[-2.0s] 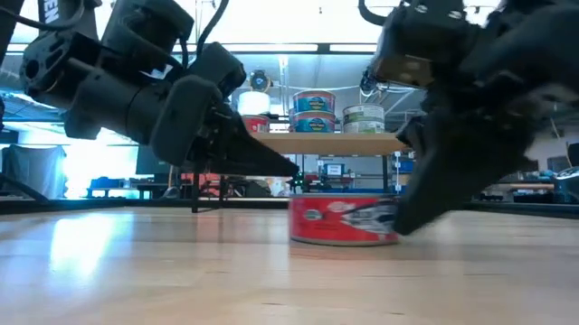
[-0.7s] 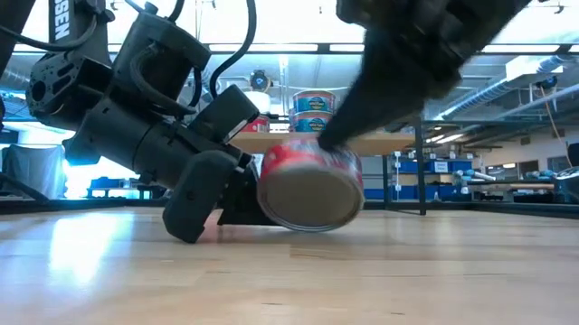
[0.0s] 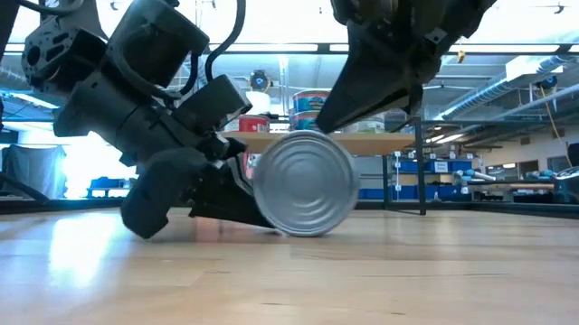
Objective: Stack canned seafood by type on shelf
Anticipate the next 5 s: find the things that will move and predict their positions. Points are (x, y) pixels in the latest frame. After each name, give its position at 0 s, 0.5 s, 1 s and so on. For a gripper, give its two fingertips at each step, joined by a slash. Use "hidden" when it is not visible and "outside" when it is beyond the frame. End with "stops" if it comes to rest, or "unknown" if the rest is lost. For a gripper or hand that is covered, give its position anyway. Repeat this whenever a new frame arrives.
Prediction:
red tuna can: (305, 183) (373, 183) (382, 183) (391, 182) (383, 182) (380, 182) (384, 182) (386, 182) (382, 178) (347, 142) (247, 57)
robot's left gripper: (278, 224)/(278, 224) (249, 178)/(248, 179) (270, 130)/(264, 126) (279, 117)/(273, 105) (325, 125)/(330, 116) (350, 129)/(361, 119) (349, 142)/(361, 135) (356, 143)/(366, 132) (360, 159)/(367, 153) (340, 111)/(344, 113) (242, 38)/(246, 46)
robot's right gripper: (317, 130)/(320, 132) (344, 109)/(349, 124) (389, 134)/(389, 140) (379, 84)/(379, 105) (416, 62)/(405, 88) (431, 59)/(414, 86) stops

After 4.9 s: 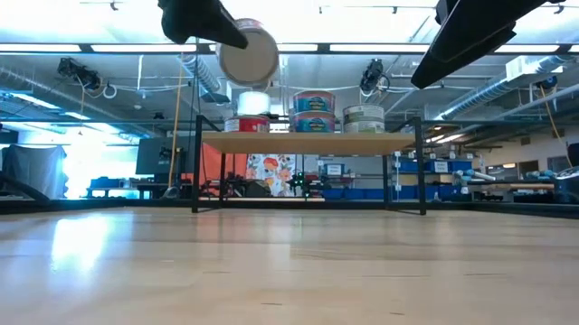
red tuna can: (248, 53) (244, 82) (244, 100) (247, 106) (246, 109) stops
robot's left gripper: (244, 36)/(247, 44) (244, 69)/(245, 80) (246, 87)/(248, 97) (247, 102)/(249, 117) (248, 87)/(251, 105) (241, 95)/(243, 111) (253, 74)/(256, 78) (289, 21)/(290, 21) (257, 33)/(257, 33) (211, 43)/(210, 42) (180, 45)/(180, 44)
robot's right gripper: (438, 58)/(418, 86) (422, 60)/(406, 83) (416, 56)/(401, 80) (415, 54)/(400, 79) (414, 54)/(398, 78) (415, 54)/(399, 78) (378, 77)/(370, 82) (316, 88)/(315, 88) (302, 92)/(302, 92) (370, 71)/(370, 71) (406, 58)/(406, 58)

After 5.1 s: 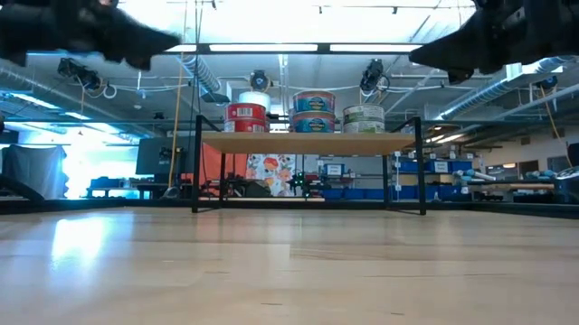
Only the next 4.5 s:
robot's left gripper: (179, 39)/(179, 38) (176, 51)/(176, 51) (163, 47)/(163, 47) (138, 43)/(138, 43) (145, 45)/(145, 45) (138, 52)/(138, 52) (158, 86)/(157, 85) stops
robot's right gripper: (409, 60)/(409, 60) (413, 57)/(412, 58) (428, 69)/(428, 69) (456, 63)/(456, 63) (456, 74)/(456, 74) (451, 73)/(451, 73) (447, 89)/(447, 90) stops

